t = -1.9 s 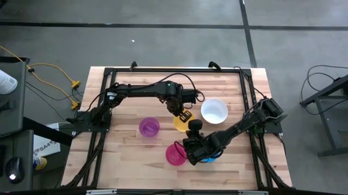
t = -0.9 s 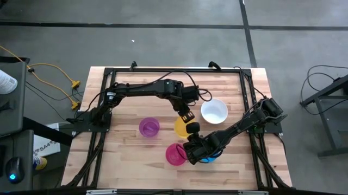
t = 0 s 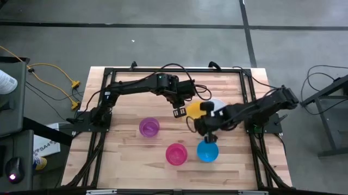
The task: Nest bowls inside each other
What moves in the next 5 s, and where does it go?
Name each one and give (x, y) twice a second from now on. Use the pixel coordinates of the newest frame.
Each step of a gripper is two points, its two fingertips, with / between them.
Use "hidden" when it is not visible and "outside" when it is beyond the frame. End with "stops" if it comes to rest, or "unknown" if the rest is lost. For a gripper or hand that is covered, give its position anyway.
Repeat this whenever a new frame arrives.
yellow bowl: (197, 112) (207, 110) (214, 109) (217, 107) (218, 110) (216, 110) stops
robot's left gripper: (181, 101)/(181, 103) (177, 99)/(178, 101) (174, 104)/(174, 107) (165, 107)/(165, 109) (164, 110)/(164, 112) stops
robot's right gripper: (200, 123)/(200, 123) (210, 119)/(210, 119) (214, 118)/(214, 118) (215, 116)/(215, 116) (215, 119)/(215, 119) (213, 119)/(213, 119) (213, 118)/(213, 118) (213, 118)/(213, 118) (212, 118)/(212, 118) (210, 121)/(211, 120) (210, 122)/(211, 118)

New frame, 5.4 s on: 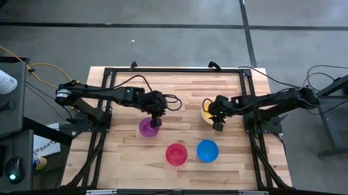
robot's left gripper: (165, 111)/(165, 113) (159, 115)/(159, 117) (151, 122)/(151, 124) (145, 117)/(146, 119) (142, 130)/(144, 131) (143, 130)/(145, 131) (143, 129)/(145, 129) (137, 129)/(139, 129) stops
robot's right gripper: (209, 118)/(210, 114) (206, 120)/(207, 116) (204, 120)/(204, 116) (203, 120)/(203, 115) (203, 121)/(203, 116) (203, 121)/(203, 116) (202, 116)/(202, 111) stops

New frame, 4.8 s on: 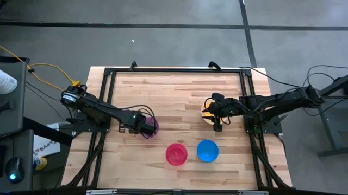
purple bowl: (149, 127) (148, 128) (149, 128) (150, 129) (150, 130) (151, 132) (158, 124) (165, 116) (163, 113) (168, 109) (170, 111)
robot's left gripper: (138, 129)/(140, 129) (139, 131)/(141, 131) (139, 131)/(141, 131) (140, 130)/(142, 130) (140, 130)/(142, 130) (141, 130)/(142, 130) (145, 128)/(146, 128) (156, 111)/(156, 111) (156, 105)/(156, 105) (160, 101)/(160, 101) (163, 103)/(163, 103)
robot's right gripper: (202, 117)/(202, 112) (202, 117)/(202, 112) (202, 117)/(202, 112) (202, 117)/(202, 112) (202, 117)/(202, 112) (202, 117)/(202, 112) (202, 119)/(202, 114) (202, 121)/(201, 116) (201, 122)/(200, 117) (192, 122)/(191, 119) (188, 123)/(186, 119)

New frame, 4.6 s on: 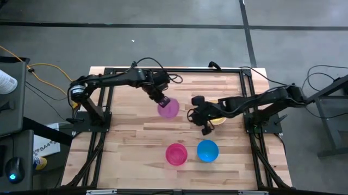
purple bowl: (169, 108) (170, 111) (172, 115) (173, 119) (173, 119) (170, 121) (169, 123) (169, 125) (170, 127) (168, 126) (166, 124)
robot's left gripper: (162, 101)/(162, 101) (164, 104)/(164, 104) (171, 106)/(171, 106) (173, 109)/(173, 109) (174, 109)/(174, 109) (170, 111)/(170, 111) (170, 114)/(170, 114) (171, 118)/(171, 118) (171, 118)/(171, 118) (171, 119)/(171, 119) (166, 115)/(166, 115)
robot's right gripper: (190, 121)/(189, 118) (188, 123)/(187, 119) (188, 126)/(186, 122) (188, 128)/(186, 124) (187, 129)/(185, 125) (185, 130)/(183, 127) (184, 133)/(181, 130) (182, 134)/(180, 132) (182, 134)/(180, 132) (182, 137)/(180, 135) (184, 134)/(182, 131)

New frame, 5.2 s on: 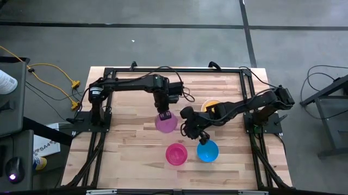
purple bowl: (166, 122) (168, 118) (170, 113) (172, 112) (174, 111) (176, 109) (179, 109) (179, 112) (174, 119) (171, 125) (172, 130)
robot's left gripper: (164, 112)/(164, 112) (162, 108)/(162, 108) (163, 106)/(163, 106) (163, 105)/(163, 105) (164, 106)/(164, 106) (167, 105)/(167, 105) (167, 105)/(167, 105) (169, 105)/(169, 105) (168, 107)/(168, 107) (166, 117)/(166, 117) (168, 122)/(168, 122)
robot's right gripper: (186, 133)/(184, 130) (186, 133)/(184, 129) (182, 131)/(181, 128) (180, 125)/(179, 122) (179, 123)/(179, 120) (179, 122)/(179, 118) (180, 122)/(179, 119) (180, 125)/(179, 122) (180, 122)/(180, 119) (185, 136)/(184, 132) (186, 140)/(184, 137)

